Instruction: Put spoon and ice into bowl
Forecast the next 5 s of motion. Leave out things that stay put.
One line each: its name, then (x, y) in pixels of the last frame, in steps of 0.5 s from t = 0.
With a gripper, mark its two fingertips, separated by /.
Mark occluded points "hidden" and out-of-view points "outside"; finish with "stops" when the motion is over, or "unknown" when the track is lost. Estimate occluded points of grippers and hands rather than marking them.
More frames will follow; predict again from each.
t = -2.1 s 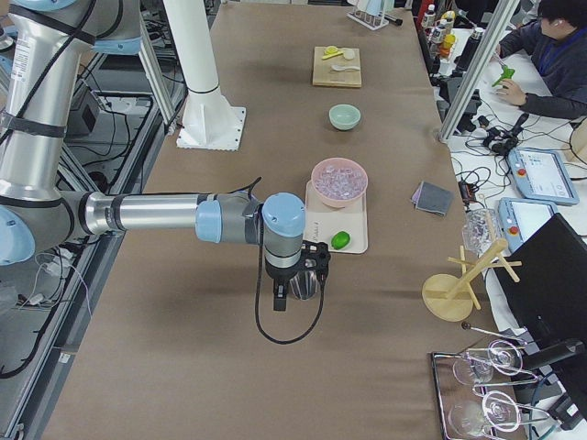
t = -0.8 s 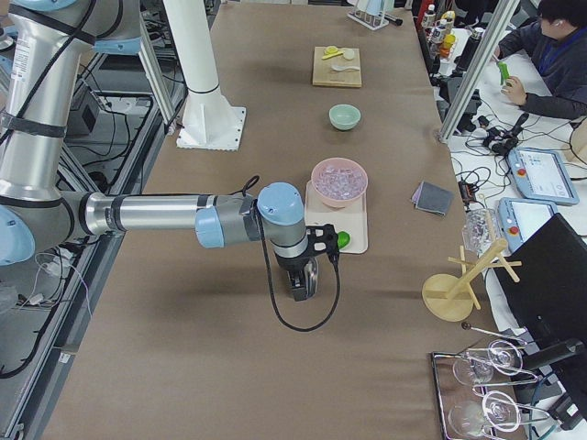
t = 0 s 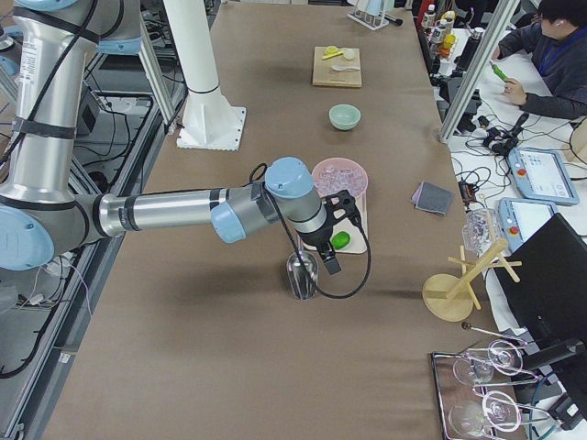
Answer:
white spoon: (345, 68) (345, 68) (345, 68) (345, 68) (345, 68) (345, 68) (345, 70) (346, 74) (347, 80) (347, 90) (347, 101)
robot's left gripper: outside (352, 2)/(346, 8) (353, 25)/(350, 31) (351, 49)/(350, 57) (353, 62)/(352, 67) (351, 66)/(351, 71) (351, 69)/(351, 70) (353, 69)/(354, 70) (352, 86)/(352, 87) (351, 95)/(352, 95) (353, 106)/(354, 106)
robot's right gripper: (324, 240)/(336, 268) (338, 207)/(344, 234) (346, 180)/(347, 203) (345, 167)/(343, 186) (342, 163)/(341, 180) (341, 163)/(340, 180) (341, 163)/(340, 180) (340, 164)/(339, 181) (340, 167)/(338, 184) (343, 167)/(342, 181) (343, 163)/(343, 177)

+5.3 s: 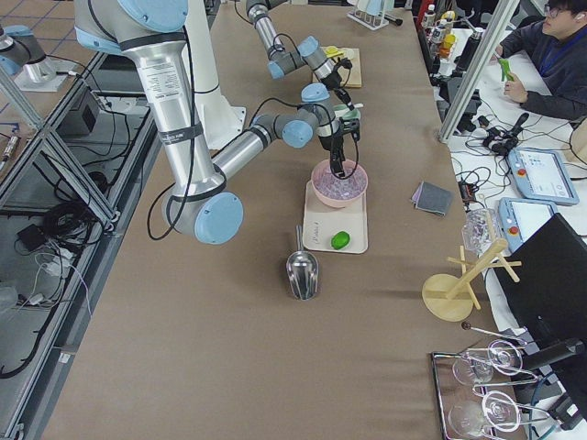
clear ice cube: (345, 186) (345, 186) (345, 186) (345, 186) (345, 186) (345, 186) (346, 180) (347, 165) (347, 147) (347, 131) (344, 126)
robot's left gripper: (352, 109)/(353, 110) (349, 103)/(352, 106) (353, 60)/(353, 65) (354, 41)/(352, 48) (354, 41)/(351, 47) (354, 41)/(351, 47) (354, 41)/(351, 48) (356, 36)/(354, 43) (364, 5)/(358, 15) outside outside
robot's right gripper: (343, 162)/(343, 176) (341, 162)/(341, 176) (342, 163)/(345, 175) (342, 165)/(346, 176) (341, 173)/(345, 183) (342, 178)/(345, 186) (344, 177)/(345, 182) (349, 160)/(349, 165) (348, 143)/(347, 148) (349, 128)/(348, 133) (350, 115)/(349, 120)

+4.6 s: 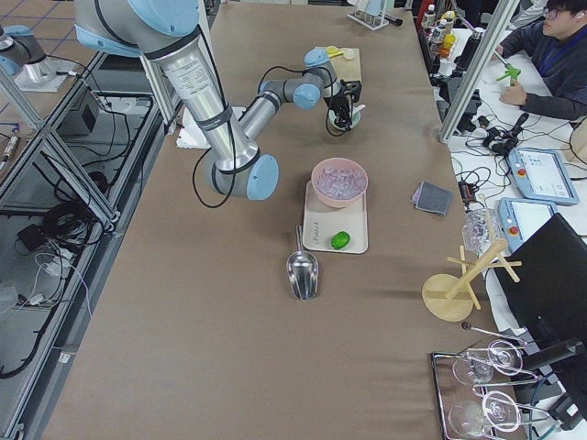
clear ice cube: (347, 128) (343, 125) (339, 122) (337, 119) (337, 120) hidden hidden hidden (338, 120) stops
robot's left gripper: outside outside/(342, 0) outside/(341, 1) outside/(341, 2) outside/(336, 3) outside/(332, 1) outside outside stops
robot's right gripper: (350, 126)/(348, 131) (350, 114)/(348, 118) (341, 115)/(340, 119) (340, 114)/(337, 121) (353, 107)/(349, 121) (375, 125)/(375, 140) (379, 150)/(384, 168) (375, 192)/(387, 215) (335, 259)/(347, 288) (290, 291)/(294, 324) (282, 297)/(284, 330)

